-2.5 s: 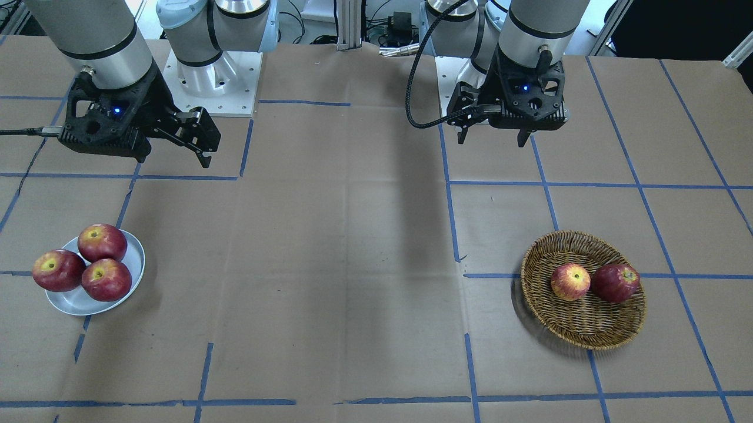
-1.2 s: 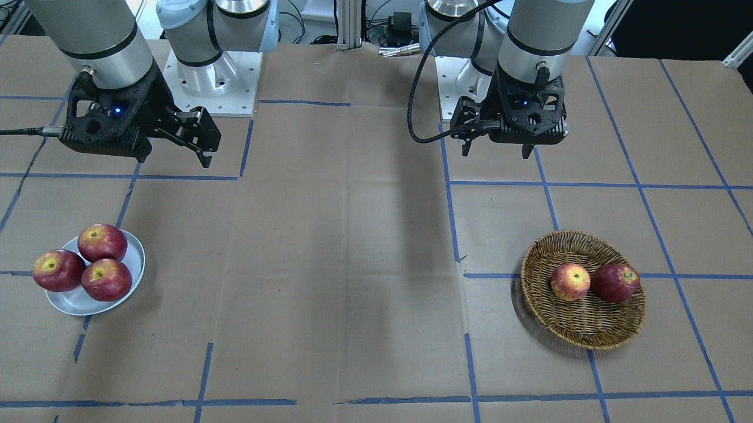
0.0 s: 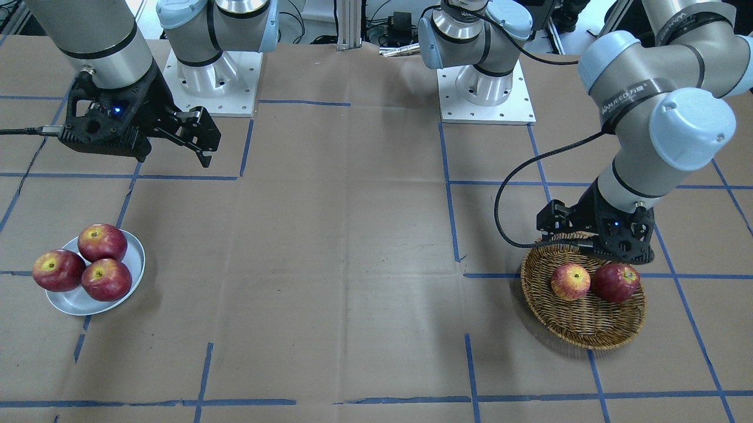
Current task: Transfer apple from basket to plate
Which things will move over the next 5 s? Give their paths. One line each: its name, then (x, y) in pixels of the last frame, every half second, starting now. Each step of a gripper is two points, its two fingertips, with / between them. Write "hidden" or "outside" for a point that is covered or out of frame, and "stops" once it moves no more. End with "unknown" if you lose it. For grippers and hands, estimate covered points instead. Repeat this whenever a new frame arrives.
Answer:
red-yellow apple: (571, 282) (571, 282) (571, 282) (571, 282) (571, 282) (569, 281) (509, 264) (455, 249) hidden hidden hidden
robot's left gripper: (594, 246)/(544, 237) (610, 284)/(563, 271) (595, 290)/(552, 278) (586, 290)/(544, 278) (583, 290)/(544, 279) (579, 291)/(555, 285) (565, 275)/(540, 272) (455, 250)/(429, 252) (366, 252)/(342, 256) (347, 256)/(324, 261) (348, 263)/(325, 267)

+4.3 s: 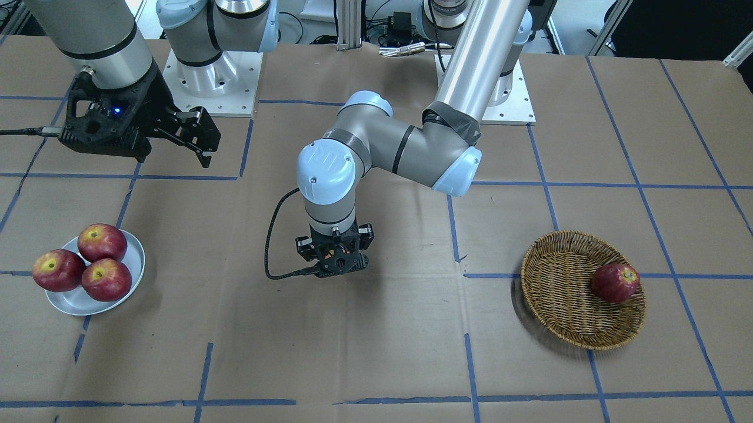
robot's left gripper: (348, 255)/(325, 259) (348, 260)/(324, 264) (349, 265)/(325, 269) (358, 260)/(318, 267) (365, 241)/(320, 249) (424, 193)/(373, 195) (506, 145)/(452, 142) (521, 115)/(466, 112) (523, 110)/(468, 106) stops
robot's right gripper: (206, 162)/(148, 157) (206, 162)/(148, 157) (206, 162)/(148, 157) (206, 162)/(148, 157) (206, 162)/(148, 158) (207, 164)/(149, 160) (220, 175)/(163, 169) (299, 223)/(246, 218) (350, 259)/(304, 256) (357, 269)/(314, 268) (354, 270)/(317, 268)

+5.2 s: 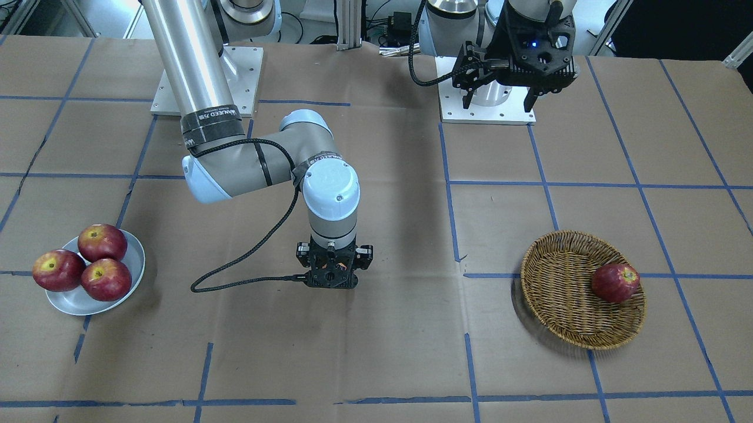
red-yellow apple: hidden hidden (106, 253) (96, 251) (76, 249) (69, 249) stops
robot's right gripper: (350, 269)/(322, 267) (337, 263)/(311, 262) (216, 258)/(186, 256) (87, 252)/(57, 254) (90, 248)/(63, 251) (87, 257)/(60, 259) (90, 257)/(44, 260) (74, 246)/(14, 253) (144, 191)/(79, 197) (210, 167)/(149, 169) (204, 163)/(144, 163)

